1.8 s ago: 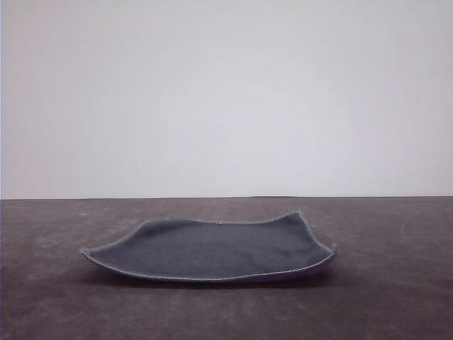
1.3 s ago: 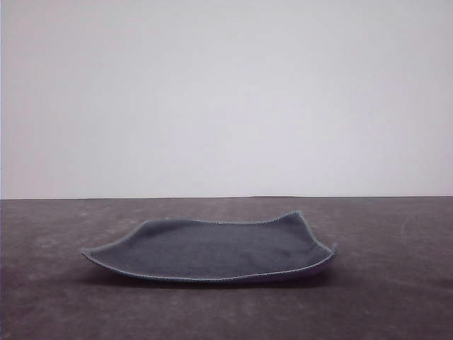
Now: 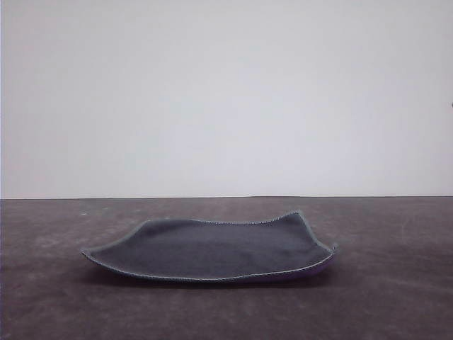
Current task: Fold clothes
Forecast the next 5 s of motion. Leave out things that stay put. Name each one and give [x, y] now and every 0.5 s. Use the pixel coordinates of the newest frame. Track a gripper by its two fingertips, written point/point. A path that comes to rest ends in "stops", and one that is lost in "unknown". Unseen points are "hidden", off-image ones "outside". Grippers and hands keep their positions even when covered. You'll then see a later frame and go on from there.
purple and grey cloth: [212, 250] [212, 250] [212, 250] [212, 250] [212, 250] [212, 250] [212, 250] [212, 250] [212, 249] [213, 245] [214, 240]
robot's left gripper: outside outside/[15, 95] [19, 128]/[51, 107] [93, 187]/[119, 164] [130, 219]/[153, 200] [162, 228]/[183, 209] [162, 227]/[183, 209] [169, 218]/[176, 213] [166, 218]/[166, 218] [159, 183]/[159, 183] [144, 189]/[144, 189]
robot's right gripper: [451, 105]/[451, 105] [416, 86]/[449, 106] [382, 110]/[415, 135] [322, 164]/[347, 191] [290, 181]/[311, 203] [300, 184]/[320, 204] [288, 204]/[306, 224] [281, 216]/[285, 220] [283, 218]/[283, 219] [286, 189]/[286, 190] [285, 184]/[285, 184]

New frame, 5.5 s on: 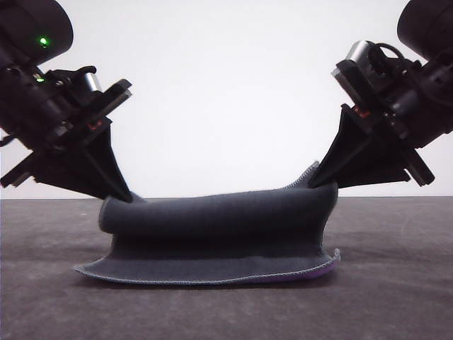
purple and grey cloth: [215, 234] [206, 259] [206, 259] [206, 259] [206, 258] [205, 258] [180, 259] [163, 250] [146, 251] [135, 253] [135, 253]
robot's left gripper: [130, 201]/[131, 201] [78, 176]/[102, 160] [9, 131]/[36, 117] outside/[19, 101] outside/[19, 101] outside/[21, 99] outside/[24, 95] stops
robot's right gripper: [303, 183]/[309, 188] [310, 125]/[324, 142] [353, 152]/[378, 175] [337, 186]/[366, 214] [312, 237]/[340, 267] [313, 259]/[313, 259] [256, 217]/[256, 217] [153, 195]/[153, 195] [69, 202]/[85, 224] [141, 149]/[164, 171] [311, 116]/[329, 127]

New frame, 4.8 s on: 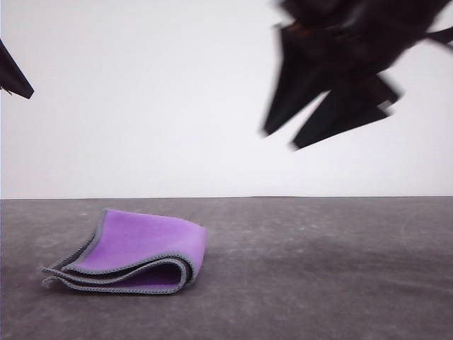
robot's left gripper: outside/[24, 95] outside/[21, 97] [9, 104]/[9, 104] [5, 99]/[5, 99] outside outside stops
robot's right gripper: [257, 134]/[278, 146] [365, 137]/[385, 146] [377, 140]/[378, 140] [376, 139]/[377, 139] [376, 139]/[377, 139] [367, 124]/[368, 125] [354, 99]/[355, 99] outside outside outside outside

